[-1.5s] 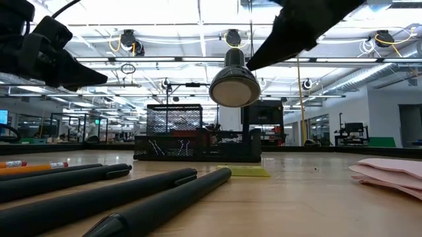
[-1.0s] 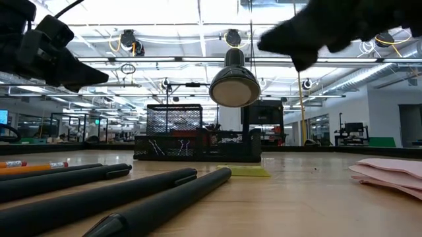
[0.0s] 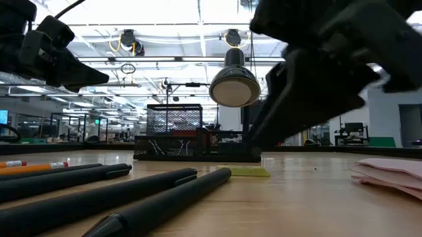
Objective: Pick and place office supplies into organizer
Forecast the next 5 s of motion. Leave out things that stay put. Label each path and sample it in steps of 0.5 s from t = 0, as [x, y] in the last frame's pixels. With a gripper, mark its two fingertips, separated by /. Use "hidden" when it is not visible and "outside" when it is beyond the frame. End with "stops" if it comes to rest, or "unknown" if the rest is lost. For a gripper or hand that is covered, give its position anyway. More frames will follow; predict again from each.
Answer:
yellow sticky note pad: [243, 171] [245, 171] [246, 172] [247, 169] [248, 165] [247, 170] [247, 170] [247, 170] [247, 170] [246, 170] [234, 133]
robot's right gripper: [249, 153]/[246, 146] [250, 160]/[248, 153] [244, 196]/[244, 185] [252, 200]/[252, 199] [238, 140]/[238, 140] [241, 148]/[242, 148] [246, 160]/[254, 161] [252, 191]/[258, 183] [281, 211]/[278, 204] [277, 217]/[274, 210] [239, 139]/[239, 137]

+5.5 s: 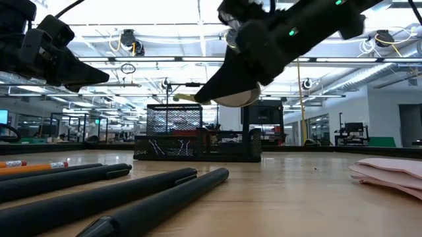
yellow sticky note pad: [192, 99] [180, 108] [174, 119] [175, 132] [177, 145] stops
robot's left gripper: [111, 78]/[110, 77] [111, 79]/[110, 77] [111, 79]/[110, 78] [111, 79]/[110, 78] [111, 79]/[110, 78] [111, 80]/[110, 79] [111, 81]/[109, 80] [111, 82]/[110, 82] [111, 82]/[110, 82] [111, 83]/[110, 82] [109, 88]/[109, 87]
robot's right gripper: [195, 104]/[198, 104] [175, 109]/[178, 109] [176, 131]/[179, 130] [178, 133]/[182, 132] [175, 127]/[181, 126] [205, 69]/[207, 70] [262, 99]/[262, 99] [284, 97]/[284, 97] [297, 82]/[297, 82] [311, 81]/[311, 81] [325, 63]/[325, 63]

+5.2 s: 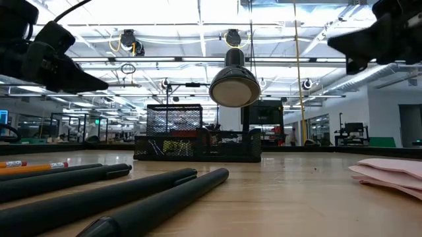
orange pencil: [8, 165] [8, 165] [8, 165] [8, 165] [8, 165] [8, 165] [8, 165] [8, 165] [8, 165] [10, 164] [16, 161]
robot's left gripper: [110, 86]/[109, 86] [107, 89]/[106, 88] [89, 58]/[86, 55] [41, 28]/[37, 24] outside [6, 114]/[10, 113] [1, 117]/[8, 116] outside outside outside outside
robot's right gripper: [332, 62]/[332, 62] [333, 59]/[333, 59] [334, 63]/[334, 63] [335, 59]/[334, 59] [335, 39]/[335, 39] [325, 51]/[325, 51] [325, 51]/[325, 51] [325, 49]/[325, 49] [325, 50]/[325, 50] stops

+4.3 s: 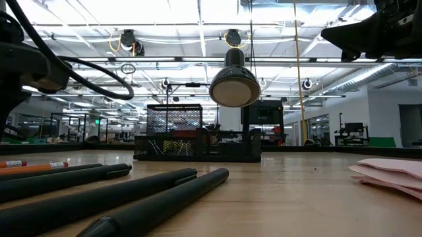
orange pencil: [8, 165] [14, 162] [20, 159] [89, 73] [146, 39] [193, 40] [195, 73] [195, 99] [191, 114] [190, 115] [187, 118]
robot's left gripper: outside outside [49, 158]/[50, 157] [130, 33]/[131, 32] outside [201, 6]/[201, 5] [206, 53]/[206, 52] [209, 77]/[209, 77] [205, 97]/[205, 96] [205, 97]/[206, 96] [204, 95]/[206, 92]

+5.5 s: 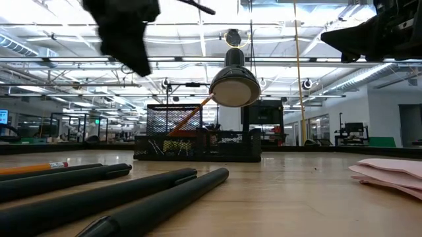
orange pencil: [26, 169] [26, 169] [30, 170] [31, 170] [32, 170] [32, 170] [32, 170] [45, 128] [109, 67] [169, 20] [186, 48]
robot's left gripper: [146, 78]/[150, 75] [54, 142]/[59, 141] [40, 165]/[47, 164] [24, 166]/[29, 161] [42, 177]/[48, 175] [19, 205]/[22, 209] [26, 205]/[26, 206] [101, 121]/[101, 120] outside outside [208, 14]/[207, 13]
robot's right gripper: [325, 54]/[325, 54] [325, 55]/[325, 55] [325, 55]/[325, 55] [325, 55]/[325, 56] [325, 55]/[325, 55] [325, 55]/[325, 55] [325, 56]/[325, 56] [325, 56]/[325, 56] [325, 57]/[325, 57] [325, 57]/[325, 57] [325, 65]/[325, 65]

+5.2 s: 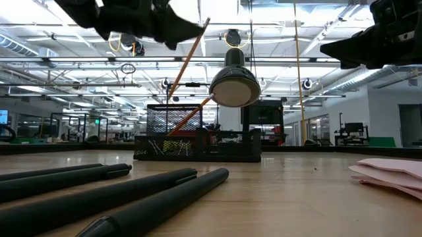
orange pencil: [189, 59] [184, 68] [183, 97] [186, 112] stops
black pen: [58, 181] [58, 181] [58, 181] [58, 181] [58, 181] [58, 181] [58, 181] [58, 181] [58, 181] [62, 181] [70, 182]
robot's left gripper: [204, 30]/[204, 30] [199, 42]/[198, 41] [200, 72]/[200, 71] [204, 98]/[204, 98] [204, 99]/[205, 99] [207, 92]/[208, 87] [191, 78]/[194, 76] [151, 64]/[158, 55] [83, 153]/[90, 144] [80, 161]/[87, 154] [58, 206]/[64, 207]

